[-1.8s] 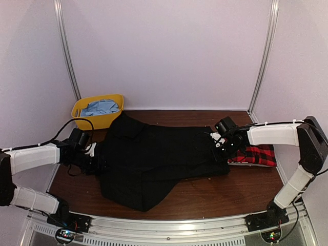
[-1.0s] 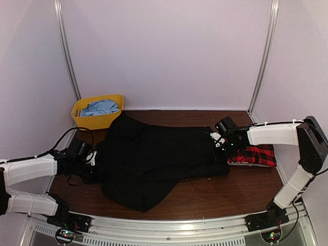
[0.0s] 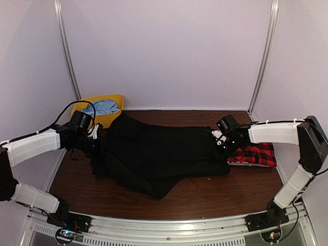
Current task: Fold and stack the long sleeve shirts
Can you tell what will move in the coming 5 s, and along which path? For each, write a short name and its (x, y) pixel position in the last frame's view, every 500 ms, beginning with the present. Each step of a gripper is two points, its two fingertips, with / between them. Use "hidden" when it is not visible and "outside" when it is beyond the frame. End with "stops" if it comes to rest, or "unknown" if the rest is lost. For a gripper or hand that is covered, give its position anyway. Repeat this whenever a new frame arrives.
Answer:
left gripper: (106, 154)/(107, 152) (108, 157)/(108, 155) (108, 158)/(109, 156) (109, 160)/(110, 158) (112, 159)/(115, 154) (112, 160)/(116, 153) (111, 164)/(115, 157) (111, 165)/(115, 158) (111, 164)/(115, 158) (111, 161)/(114, 154) (110, 146)/(112, 138)
right gripper: (218, 159)/(217, 156) (221, 160)/(219, 158) (227, 167)/(225, 164) (223, 164)/(220, 159) (214, 161)/(211, 154) (182, 191)/(177, 185) (163, 205)/(158, 201) (158, 204)/(156, 202) (143, 202)/(142, 200) (131, 186)/(131, 184) (142, 162)/(141, 160)

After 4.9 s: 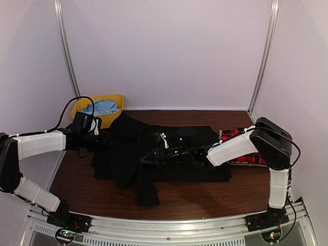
left gripper: (111, 146)/(112, 138) (108, 147)/(110, 139) (107, 147)/(108, 139) (106, 147)/(108, 140) (106, 149)/(108, 141) (106, 149)/(108, 141) (108, 146)/(109, 138) (109, 144)/(111, 135) (117, 138)/(118, 129) (131, 138)/(135, 130) (137, 133)/(141, 125)
right gripper: (141, 161)/(141, 159) (147, 167)/(145, 161) (142, 196)/(137, 191) (140, 206)/(135, 202) (145, 207)/(141, 205) (150, 195)/(148, 193) (148, 165)/(146, 163) (142, 131)/(142, 129) (138, 114)/(138, 111) stops

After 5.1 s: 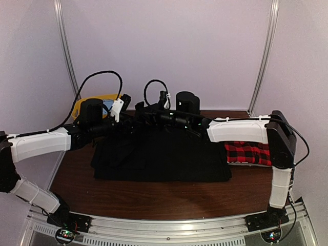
left gripper: (137, 132)/(141, 124) (138, 125)/(139, 123) (128, 104)/(129, 102) (132, 88)/(132, 86) (136, 89)/(136, 87) (138, 92)/(138, 90) (136, 96)/(136, 94) (138, 109)/(138, 107) (140, 124)/(140, 122) (152, 141)/(153, 139) (165, 152)/(166, 150)
right gripper: (137, 115)/(137, 113) (138, 118)/(139, 112) (147, 118)/(146, 112) (160, 121)/(159, 115) (173, 141)/(172, 134) (180, 152)/(178, 145) (182, 157)/(180, 150) (182, 159)/(180, 152) (183, 161)/(181, 154) (188, 161)/(187, 154) (195, 161)/(194, 153)

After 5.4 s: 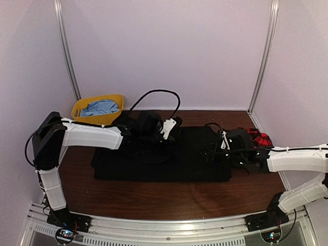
left gripper: (177, 145)/(178, 143) (182, 161)/(183, 159) (180, 166)/(181, 164) (178, 168)/(180, 166) (175, 171)/(177, 169) (169, 176)/(175, 170) (162, 172)/(167, 164) (145, 165)/(150, 156) (129, 157)/(134, 148) (123, 156)/(128, 146) (123, 157)/(128, 148)
right gripper: (203, 158)/(202, 151) (204, 159)/(203, 152) (195, 160)/(194, 153) (188, 160)/(187, 153) (185, 162)/(184, 155) (189, 164)/(188, 157) (197, 170)/(195, 164) (202, 169)/(200, 164) (207, 169)/(205, 163) (212, 168)/(210, 163) (217, 168)/(214, 163)

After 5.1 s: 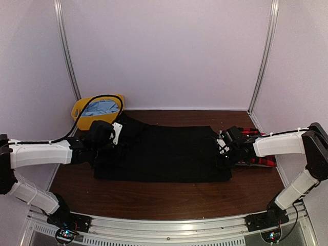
black long sleeve shirt: (159, 152) (159, 152) (159, 152) (159, 152) (159, 153) (158, 157) (158, 161) (157, 165) (156, 167) stops
left gripper: (123, 158)/(128, 148) (123, 162)/(128, 153) (125, 171)/(130, 163) (125, 172)/(129, 166) (125, 173)/(127, 170) (123, 180)/(124, 177) (121, 186)/(122, 184) (119, 183)/(120, 178) (118, 172)/(119, 163) (116, 155)/(117, 145) (115, 142)/(116, 133)
right gripper: (218, 168)/(215, 163) (217, 168)/(215, 163) (218, 167)/(215, 162) (216, 163)/(213, 157) (214, 160)/(211, 155) (213, 170)/(211, 165) (212, 179)/(210, 176) (209, 181)/(207, 177) (205, 177)/(203, 170) (201, 168)/(199, 161) (200, 161)/(197, 153)

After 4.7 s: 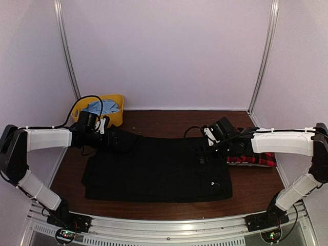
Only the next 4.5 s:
black long sleeve shirt: (156, 168) (156, 168) (156, 168) (156, 167) (154, 165) (153, 162) stops
left gripper: (115, 145)/(116, 136) (115, 142)/(117, 134) (115, 140)/(116, 137) (116, 128)/(116, 126) (106, 115)/(106, 112) (96, 102)/(96, 99) (93, 100)/(93, 97) (91, 99)/(91, 97) stops
right gripper: (200, 163)/(197, 155) (200, 161)/(197, 153) (200, 152)/(197, 145) (203, 143)/(200, 136) (202, 141)/(200, 134) (202, 138)/(199, 132) (203, 142)/(198, 136) (203, 144)/(199, 139) (204, 144)/(200, 140) (204, 143)/(201, 140)

